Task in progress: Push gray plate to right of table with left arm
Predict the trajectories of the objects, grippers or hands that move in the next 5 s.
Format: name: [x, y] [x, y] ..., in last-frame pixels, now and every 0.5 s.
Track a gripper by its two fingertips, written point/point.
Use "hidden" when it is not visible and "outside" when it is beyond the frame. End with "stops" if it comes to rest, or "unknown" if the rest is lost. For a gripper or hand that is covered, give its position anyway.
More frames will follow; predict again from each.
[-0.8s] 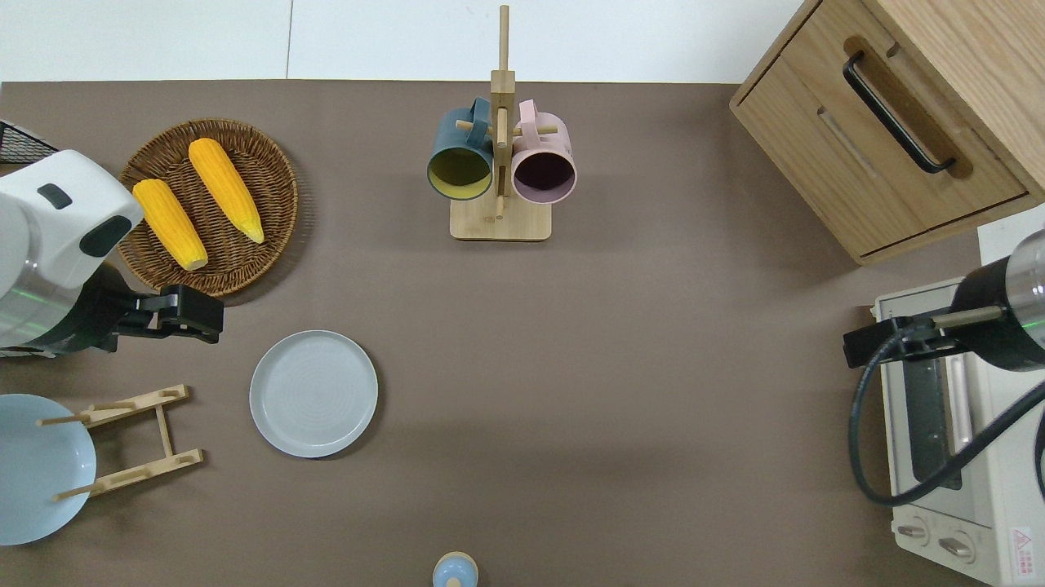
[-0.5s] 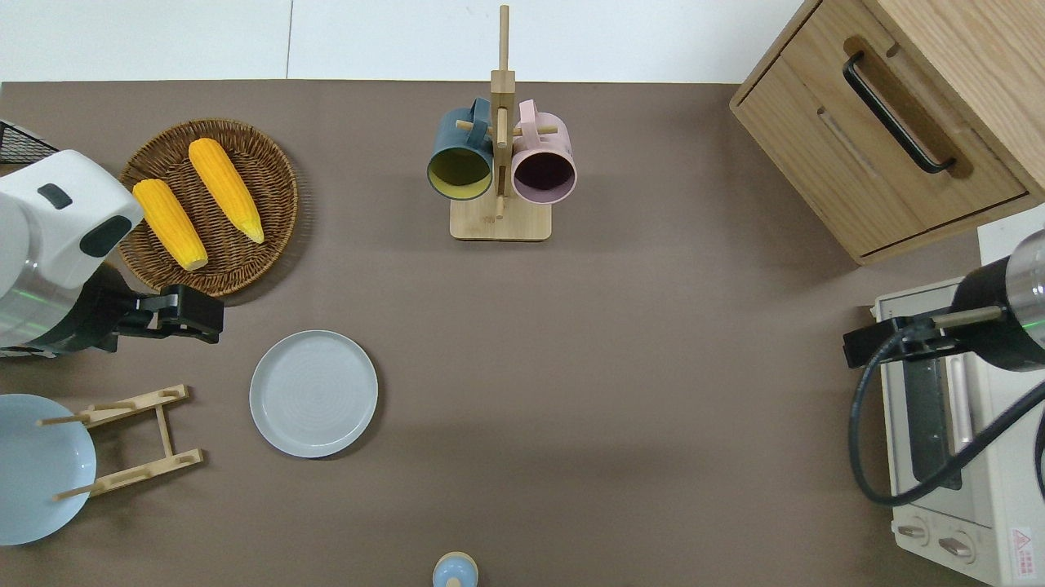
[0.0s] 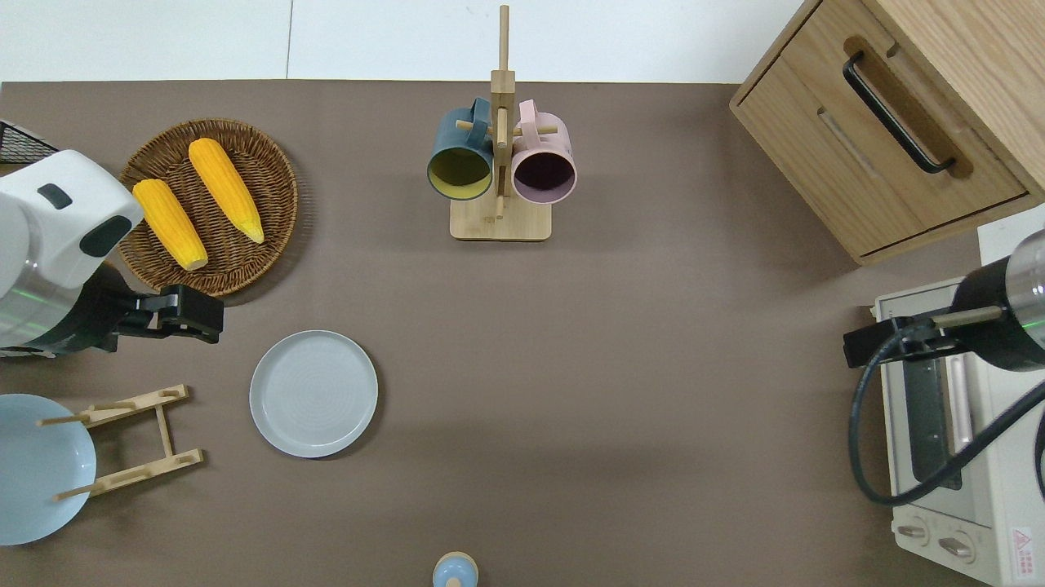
gray plate: [313, 393] [313, 393] [313, 393] [313, 393] [313, 393] [313, 393] [314, 394] [315, 396] [315, 396] [366, 376] [437, 372]
left gripper: [222, 303]/[219, 341] [206, 321]/[205, 355] [191, 339]/[190, 369] [218, 368]/[218, 391] [268, 400]/[268, 416] [285, 408]/[285, 422] [286, 404]/[286, 417] [276, 400]/[278, 413] [276, 398]/[278, 413] [330, 377]/[335, 390] [405, 371]/[413, 381]

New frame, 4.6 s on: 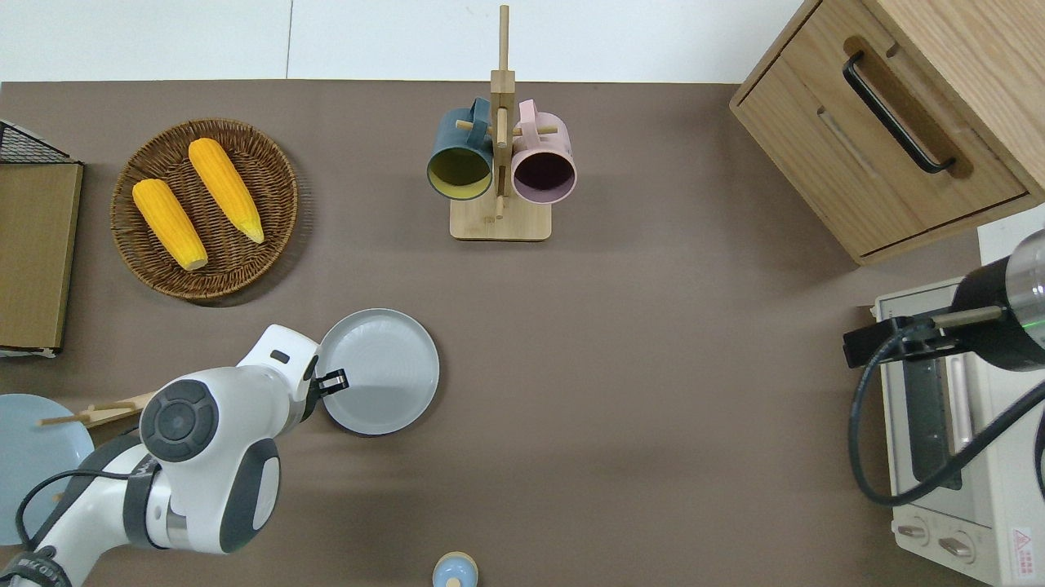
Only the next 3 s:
gray plate: [377, 372] [452, 372] [528, 372] [578, 372] stops
left gripper: [343, 372]/[348, 385] [421, 371]/[429, 380] [498, 369]/[511, 375] [553, 369]/[568, 372] [561, 369]/[576, 372] [521, 364]/[533, 377] [463, 358]/[472, 384]

